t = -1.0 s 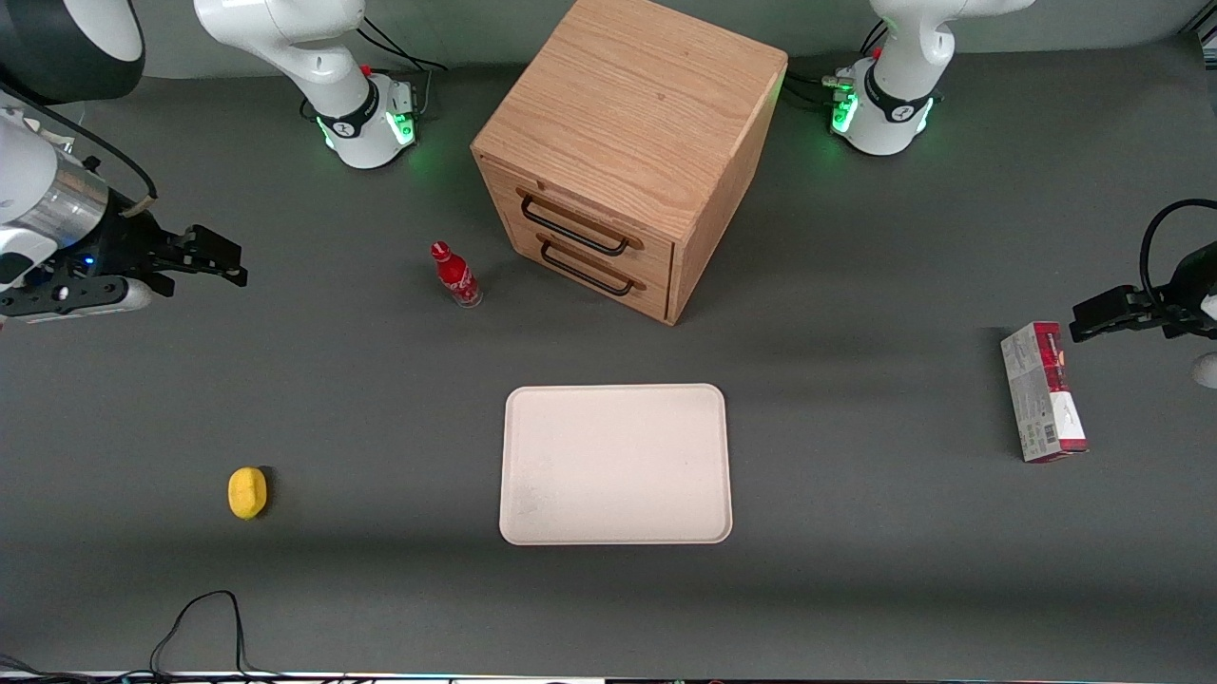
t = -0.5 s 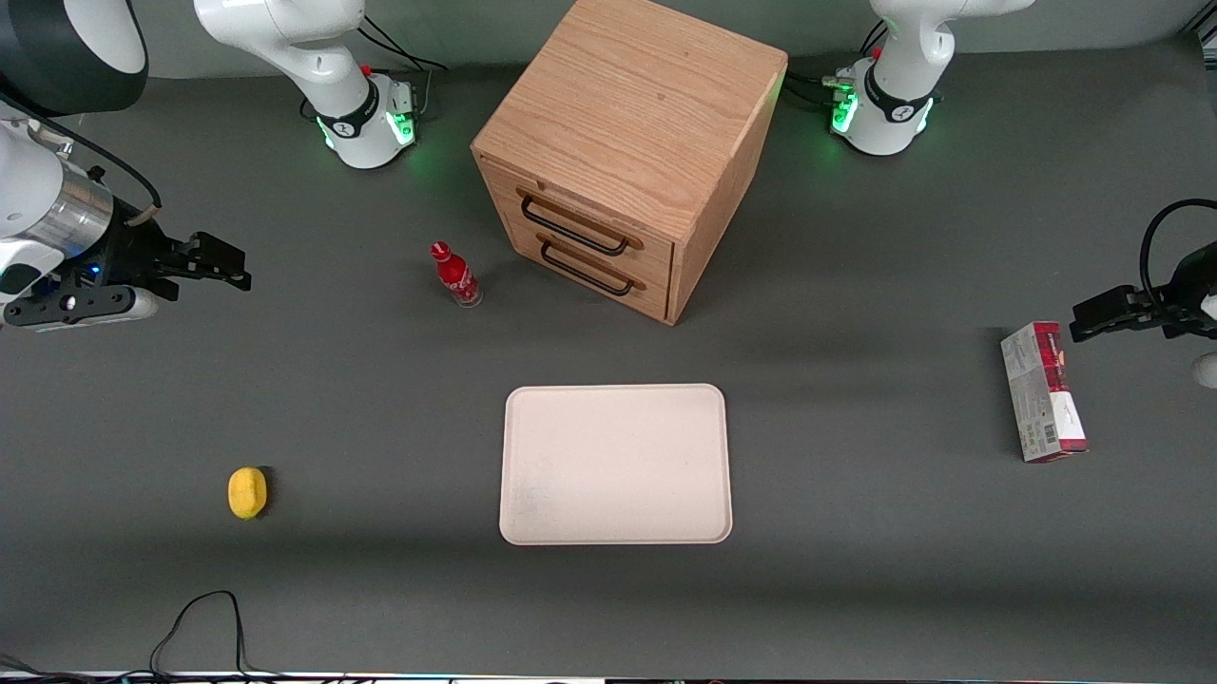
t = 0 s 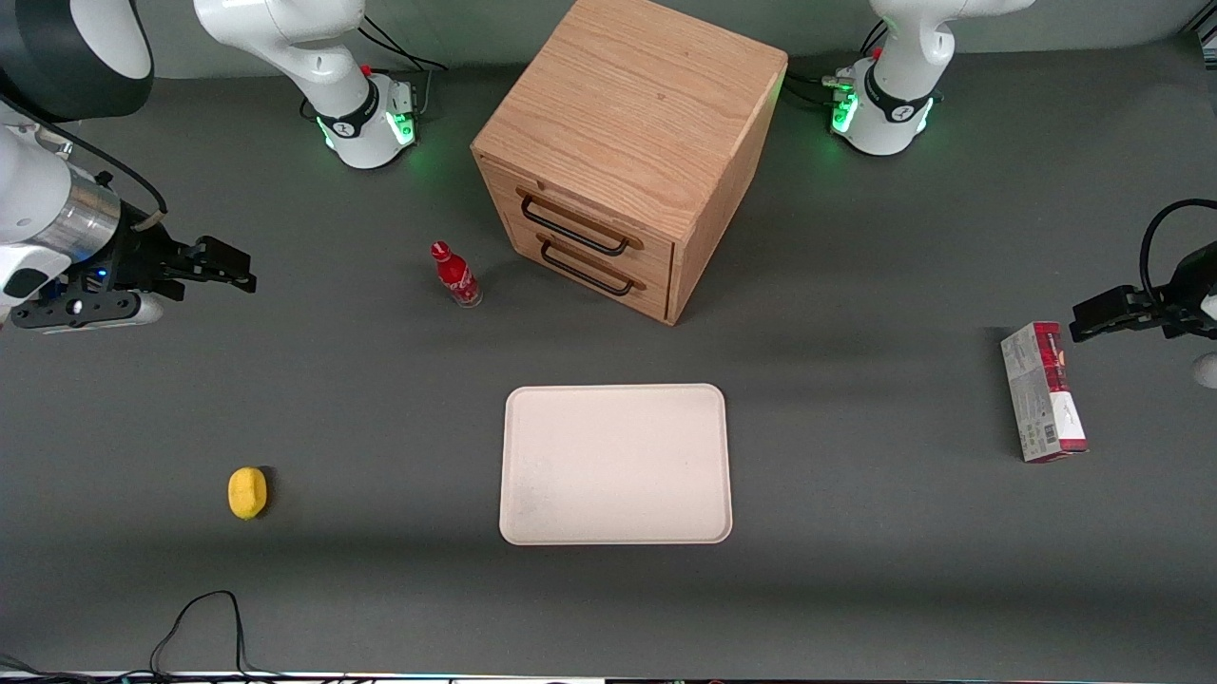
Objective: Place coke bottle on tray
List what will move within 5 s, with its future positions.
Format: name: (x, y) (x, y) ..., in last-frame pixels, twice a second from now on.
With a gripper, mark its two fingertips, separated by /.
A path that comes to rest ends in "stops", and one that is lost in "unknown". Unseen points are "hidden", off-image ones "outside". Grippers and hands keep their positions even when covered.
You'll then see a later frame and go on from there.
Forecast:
red coke bottle: (454, 274) (454, 274) (454, 274) (454, 274) (454, 274) (454, 274) (454, 274) (455, 274) (445, 279) (412, 292) (394, 325)
gripper: (187, 293)/(253, 286) (312, 272)/(379, 264) (331, 269)/(396, 263) (373, 237)/(433, 231) (398, 238)/(452, 231) (415, 246)/(466, 239) (417, 249)/(466, 241) (435, 251)/(453, 248) (435, 255)/(452, 253) (397, 256)/(418, 256) (348, 303)/(371, 305)

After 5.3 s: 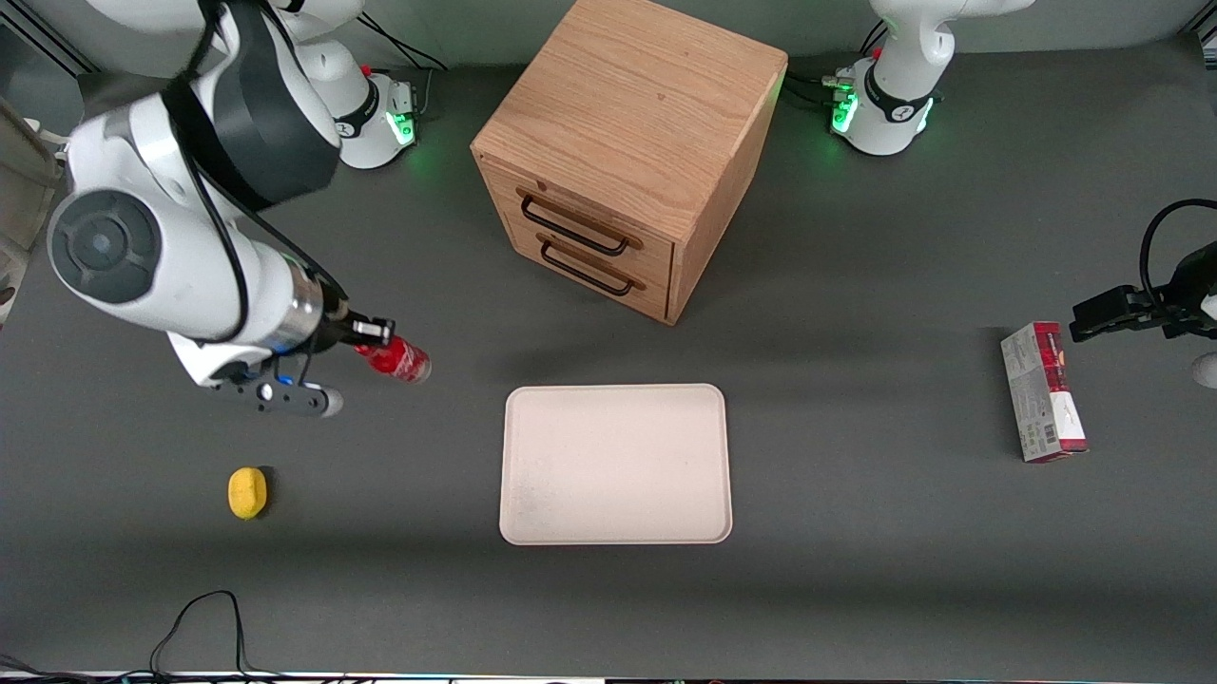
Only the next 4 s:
red coke bottle: (394, 357) (442, 405) (491, 453) (523, 484) stops
gripper: (363, 338)/(385, 341) (441, 433)/(459, 442) (499, 463)/(516, 473) (504, 463)/(520, 472) (497, 462)/(525, 478) (479, 455)/(529, 483) (409, 412)/(468, 432) (270, 348)/(332, 353) (172, 303)/(235, 299)

